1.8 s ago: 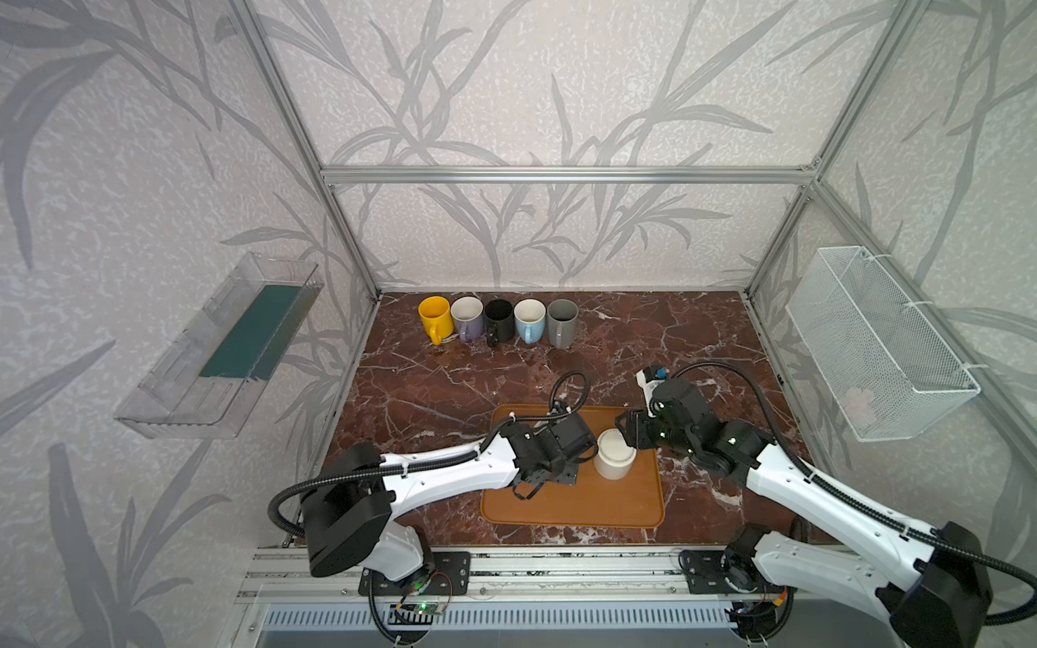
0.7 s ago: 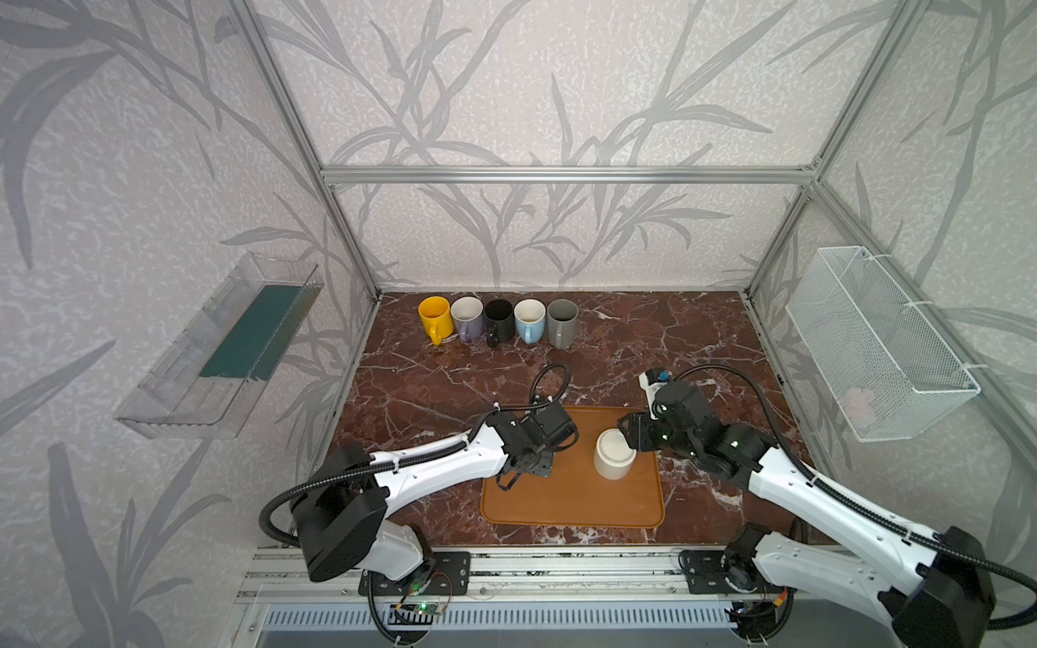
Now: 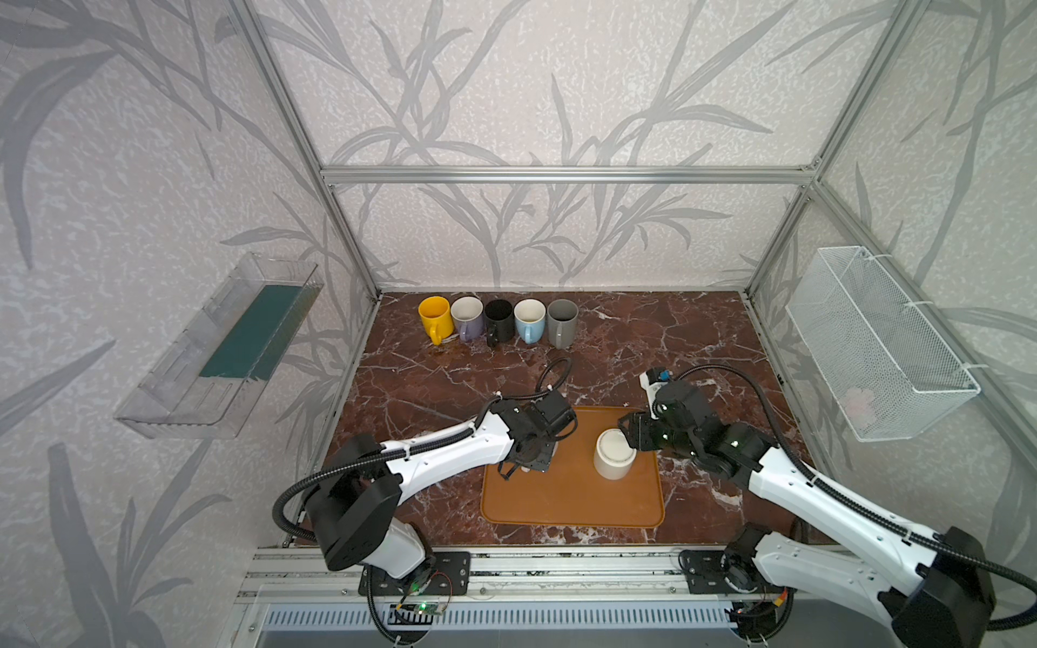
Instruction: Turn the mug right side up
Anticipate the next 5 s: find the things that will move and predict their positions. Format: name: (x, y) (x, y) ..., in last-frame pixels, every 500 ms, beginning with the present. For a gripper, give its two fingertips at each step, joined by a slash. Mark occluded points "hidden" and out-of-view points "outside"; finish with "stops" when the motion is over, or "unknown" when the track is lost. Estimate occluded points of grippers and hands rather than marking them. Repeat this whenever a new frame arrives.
white mug with lettering: hidden hidden hidden (536, 387) (541, 376) (548, 357) (549, 344) (550, 341) (549, 340) (549, 343) (559, 351)
robot's left gripper: (523, 452)/(534, 455) (524, 454)/(532, 457) (524, 452)/(530, 454) (526, 427)/(531, 427) (537, 390)/(542, 389) (547, 383)/(550, 382) (555, 371)/(557, 371) (557, 370)/(558, 370) (557, 369)/(558, 369) (556, 372)/(560, 371) (548, 378)/(557, 378)
robot's right gripper: (620, 422)/(641, 420) (619, 422)/(640, 421) (618, 422)/(639, 421) (601, 428)/(619, 425) (578, 427)/(593, 423) (565, 407)/(575, 403) (564, 381)/(570, 379) (564, 366)/(567, 364) (563, 366)/(564, 365) (562, 368)/(563, 367) (573, 371)/(575, 371)

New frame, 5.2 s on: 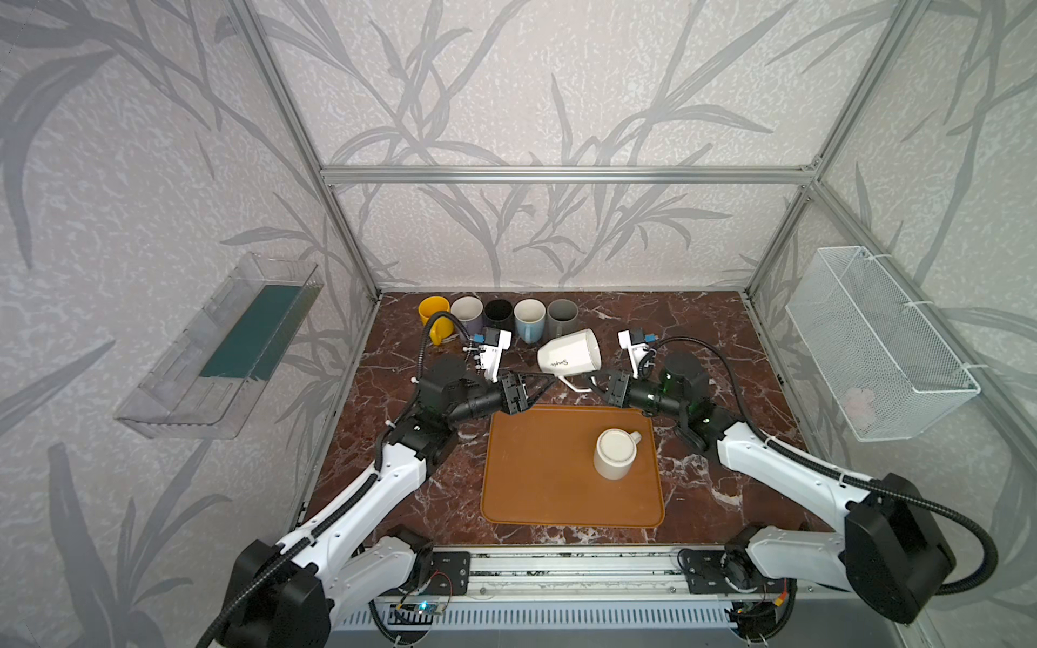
white mug with lettering: (569, 355) (591, 361) (606, 355) (605, 346) (603, 337) (599, 330) stops
robot's left gripper: (541, 377)/(553, 378) (534, 387)/(549, 388) (531, 388)/(546, 389) (533, 389)/(548, 391) (528, 391)/(544, 393) (522, 396)/(538, 398) stops
robot's right gripper: (582, 376)/(585, 376) (600, 380)/(604, 381) (610, 372)/(616, 372) (613, 362)/(620, 361) (608, 348)/(615, 348) (600, 338)/(606, 337) (596, 338)/(602, 337) (595, 336)/(601, 335) (595, 336)/(602, 335) (592, 335)/(603, 334) (596, 348)/(616, 345)

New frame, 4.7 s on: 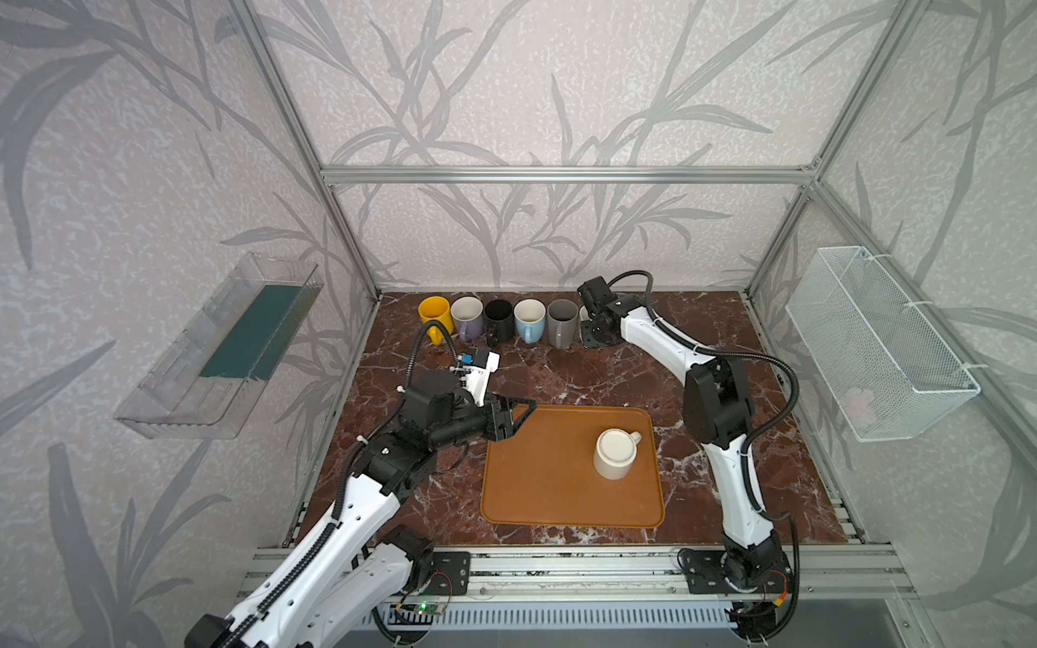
white mug with red interior: (616, 454) (616, 454) (616, 454) (612, 459) (603, 471) (583, 471) (560, 455) (549, 443) stops
robot's left gripper: (518, 402)/(535, 405) (518, 400)/(535, 404) (527, 398)/(544, 401) (530, 397)/(547, 400) (529, 399)/(547, 403) (519, 421)/(538, 423) (506, 436)/(526, 437) (511, 454)/(532, 460) (518, 448)/(539, 457) (522, 450)/(539, 460) (526, 452)/(540, 460)
robot's right gripper: (591, 338)/(606, 336) (609, 355)/(628, 353) (629, 405)/(645, 401) (627, 435)/(643, 431) (630, 474)/(645, 467) (598, 501)/(611, 494) (548, 479)/(561, 474) (573, 429)/(587, 426) (593, 427)/(608, 425) stops

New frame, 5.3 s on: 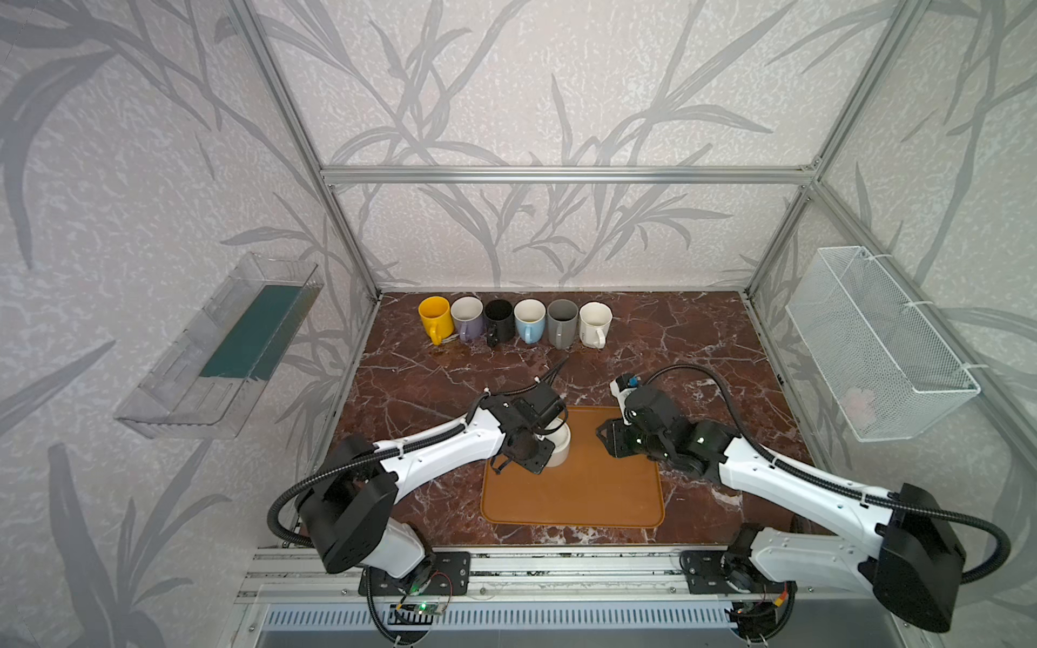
white mug with red interior: (549, 442) (548, 436) (543, 419) (536, 382) (557, 360) (564, 345) stops
robot's left gripper: (528, 454)/(541, 462) (533, 454)/(538, 457) (532, 445)/(537, 448) (531, 407)/(535, 408) (551, 387)/(554, 386) (558, 375)/(559, 375) (558, 374)/(560, 375) (560, 374)/(561, 375) (561, 371)/(562, 372) (562, 372)/(563, 372) (558, 379)/(563, 381)
robot's right gripper: (598, 431)/(613, 428) (599, 432)/(614, 430) (600, 433)/(614, 431) (577, 426)/(588, 424) (564, 406)/(574, 404) (570, 386)/(577, 386) (569, 372)/(574, 371) stops

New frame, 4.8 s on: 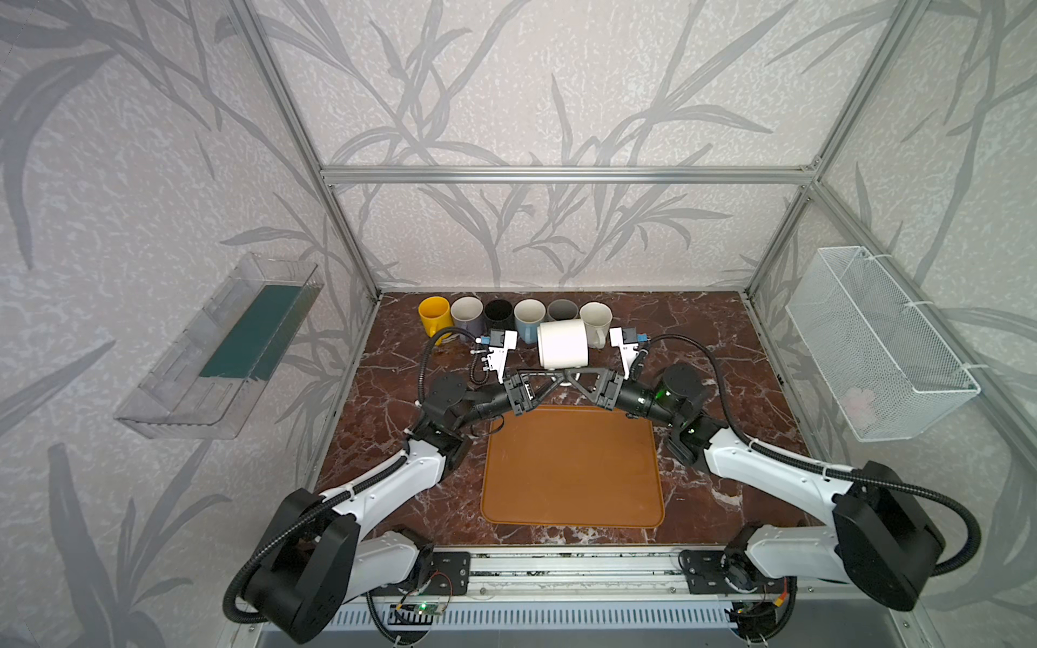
white mug with red interior: (564, 345) (582, 348) (611, 352) (628, 339) stops
robot's left gripper: (560, 374)/(563, 376) (552, 385)/(561, 386) (544, 399)/(558, 400) (557, 418)/(573, 422) (549, 423)/(566, 427) (544, 421)/(560, 426) (539, 422)/(556, 427) (538, 424)/(555, 429) (536, 425)/(555, 431) (513, 399)/(542, 407) (433, 351)/(480, 351)
robot's right gripper: (565, 370)/(566, 370) (585, 373)/(587, 373) (613, 378)/(618, 379) (634, 358)/(641, 357) (642, 347)/(649, 346) (639, 346)/(646, 345) (637, 347)/(643, 346) (636, 347)/(642, 346) (629, 346)/(645, 344) (635, 339)/(669, 336) (682, 351)/(727, 355)

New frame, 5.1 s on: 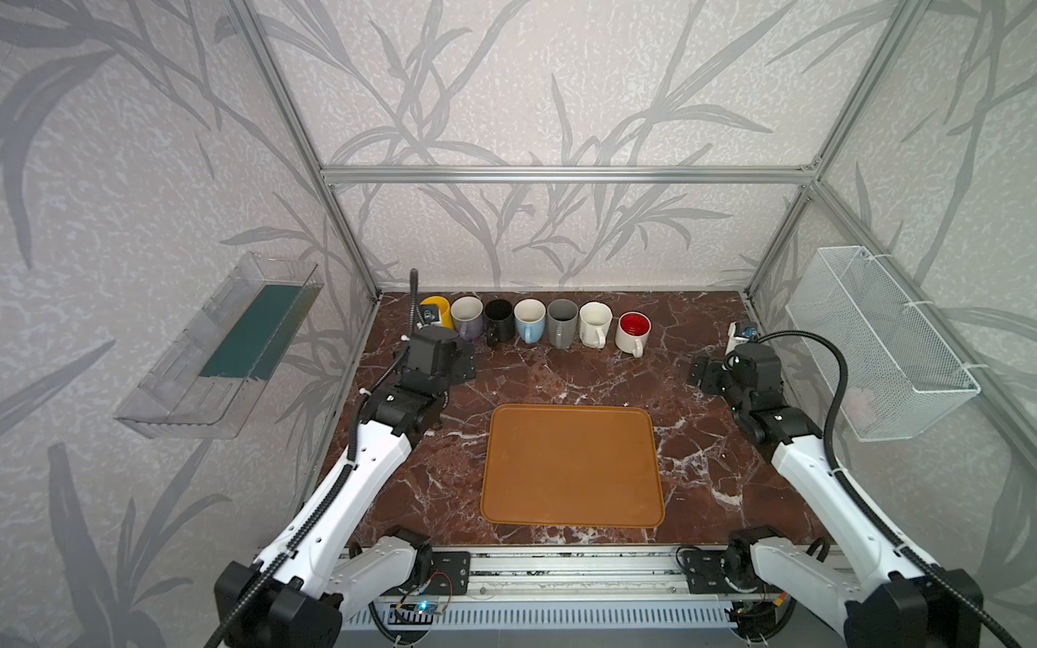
robot's left gripper: (414, 352)/(461, 348) (380, 397)/(423, 383) (386, 390)/(425, 376) (394, 386)/(433, 374) stops
robot's right gripper: (693, 357)/(738, 363) (697, 383)/(740, 391) (694, 380)/(736, 387) (671, 382)/(711, 382) (671, 378)/(711, 377) (671, 379)/(711, 377) (671, 379)/(711, 377) (659, 382)/(696, 374) (671, 378)/(711, 376) stops

